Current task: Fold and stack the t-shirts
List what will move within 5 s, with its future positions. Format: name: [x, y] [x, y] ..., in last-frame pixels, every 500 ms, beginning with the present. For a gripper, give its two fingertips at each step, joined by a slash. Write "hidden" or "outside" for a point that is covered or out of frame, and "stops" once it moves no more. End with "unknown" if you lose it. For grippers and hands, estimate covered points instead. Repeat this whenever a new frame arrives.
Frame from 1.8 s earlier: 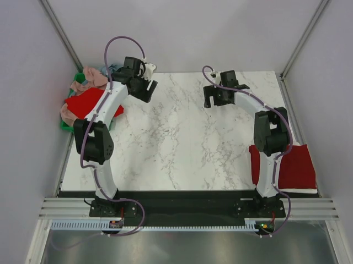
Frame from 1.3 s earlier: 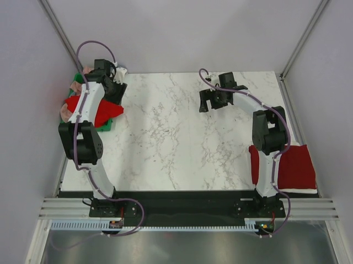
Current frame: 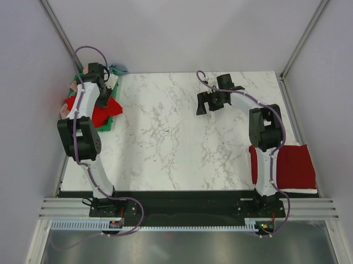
bright red t-shirt: [93, 106] [98, 87] [152, 94] [185, 108] [183, 123] [183, 123] [183, 123] [183, 121] stops
robot's left gripper: [101, 107]/[101, 107] [92, 57]/[92, 57] [147, 58]/[147, 58] [159, 101]/[159, 101] [135, 111]/[139, 113] [131, 107]/[135, 109] [131, 108]/[134, 110] [131, 108]/[135, 110] [154, 99]/[159, 102] [163, 105]/[168, 108] [167, 110]/[174, 116]
robot's right gripper: [197, 114]/[209, 110] [198, 92]/[211, 85] [202, 91]/[216, 86] [210, 110]/[222, 99] [213, 146]/[214, 132] [213, 159]/[211, 147] [209, 154]/[208, 146] [210, 148]/[210, 148] [211, 105]/[211, 105] stops

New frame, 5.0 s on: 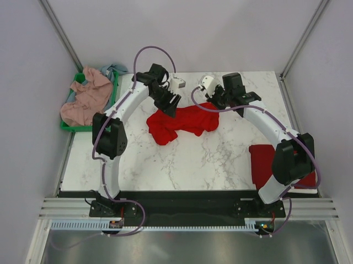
bright red t-shirt: [181, 120] [179, 116] [162, 113] [158, 116] [159, 119] [159, 119] [159, 119] [168, 99] [179, 98] [183, 128] [183, 148]
robot's left gripper: [168, 111]/[174, 117] [163, 109]/[163, 109] [131, 87]/[131, 87] [136, 109]/[136, 109] [137, 113]/[137, 113] [137, 116]/[137, 116] [137, 118]/[137, 118] [133, 89]/[133, 89] [133, 87]/[133, 87] [136, 101]/[136, 101] [151, 117]/[152, 117]
robot's right gripper: [212, 103]/[212, 103] [218, 98]/[218, 98] [238, 64]/[238, 64] [199, 116]/[203, 111] [189, 114]/[192, 112] [183, 115]/[186, 115] [182, 113]/[182, 113] [214, 69]/[214, 69] [230, 62]/[230, 62] [246, 62]/[246, 62] [223, 100]/[223, 100]

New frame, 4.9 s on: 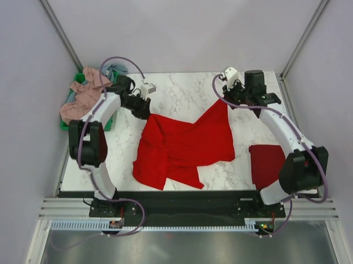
bright red t-shirt: [183, 148] [184, 147] [185, 146] [185, 146] [185, 146] [185, 146] [185, 146] [186, 142] [186, 116] [191, 102] [206, 118]
robot's left gripper: [151, 118]/[151, 119] [145, 109]/[150, 112] [150, 135]/[154, 139] [152, 136]/[156, 141] [154, 137]/[158, 142] [154, 137]/[158, 142] [156, 139]/[156, 139] [151, 123]/[151, 123] [121, 81]/[121, 81] [101, 77]/[101, 77] [76, 85]/[76, 85]
robot's right gripper: [223, 100]/[223, 100] [220, 92]/[220, 92] [220, 92]/[220, 92] [220, 95]/[220, 95] [220, 95]/[220, 95] [220, 95]/[220, 95] [220, 95]/[220, 95] [222, 87]/[222, 87] [244, 48]/[244, 48] [285, 36]/[285, 36] [340, 49]/[340, 49]

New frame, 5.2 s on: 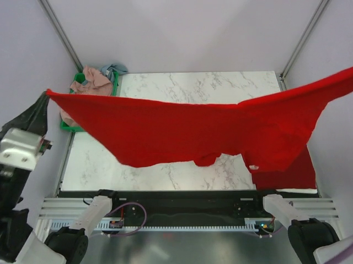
bright red t-shirt: [212, 127] [206, 144] [191, 153] [189, 152] [189, 139] [188, 125] [188, 124] [188, 125] [188, 128] [188, 131] [188, 135]
robot's left gripper: [50, 88]/[50, 88] [75, 65]/[75, 65] [130, 91]/[130, 91] [140, 107]/[140, 107] [139, 89]/[139, 89] [135, 74]/[135, 74] [138, 77]/[138, 77] [133, 77]/[133, 77] [134, 82]/[134, 82] [128, 83]/[128, 83] [132, 97]/[132, 97]
robot's right gripper: outside [342, 17]/[342, 17] [245, 65]/[245, 65] [228, 82]/[228, 82] [224, 63]/[224, 63] [222, 55]/[222, 55] [228, 62]/[228, 62] [237, 68]/[237, 68] [241, 77]/[241, 77] [241, 86]/[241, 86] [239, 99]/[239, 99]

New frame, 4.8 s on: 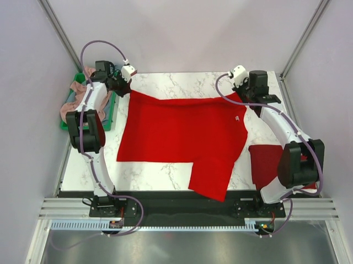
robot's left gripper: [131, 91]/[131, 91] [130, 102]/[130, 102] [128, 108]/[128, 108] [122, 118]/[124, 120] [128, 105]/[128, 105] [135, 114]/[135, 114] [136, 114]/[136, 114] [136, 116]/[136, 116] [138, 117]/[138, 117] [137, 117]/[137, 117] [137, 109]/[137, 109]
robot's right gripper: [242, 93]/[242, 93] [231, 111]/[231, 111] [232, 121]/[232, 121] [231, 137]/[235, 132] [219, 118]/[222, 115] [220, 122]/[223, 119] [221, 124]/[223, 122] [223, 121]/[223, 121] [224, 118]/[224, 118] [209, 137]/[209, 136] [219, 114]/[220, 113]

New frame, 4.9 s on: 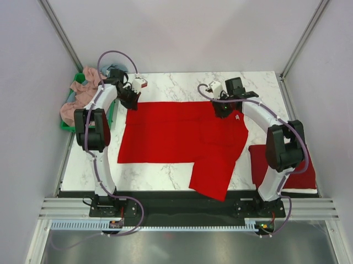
bright red t-shirt: [189, 138] [189, 138] [190, 132] [191, 125] stops
robot's left gripper: [137, 109]/[137, 109] [137, 110]/[137, 110] [136, 106]/[136, 106] [138, 97]/[138, 97] [126, 61]/[132, 64] [132, 99]/[140, 102] [129, 130]/[135, 132] [126, 131]/[133, 133] stops
robot's right gripper: [216, 116]/[217, 114] [231, 105]/[232, 104] [235, 97]/[236, 97] [235, 89]/[237, 88] [243, 76]/[254, 70] [236, 124]/[241, 115] [228, 172]/[227, 161] [228, 175]/[225, 165] [224, 179]/[221, 171] [223, 182]/[220, 174] [223, 181]/[223, 180]

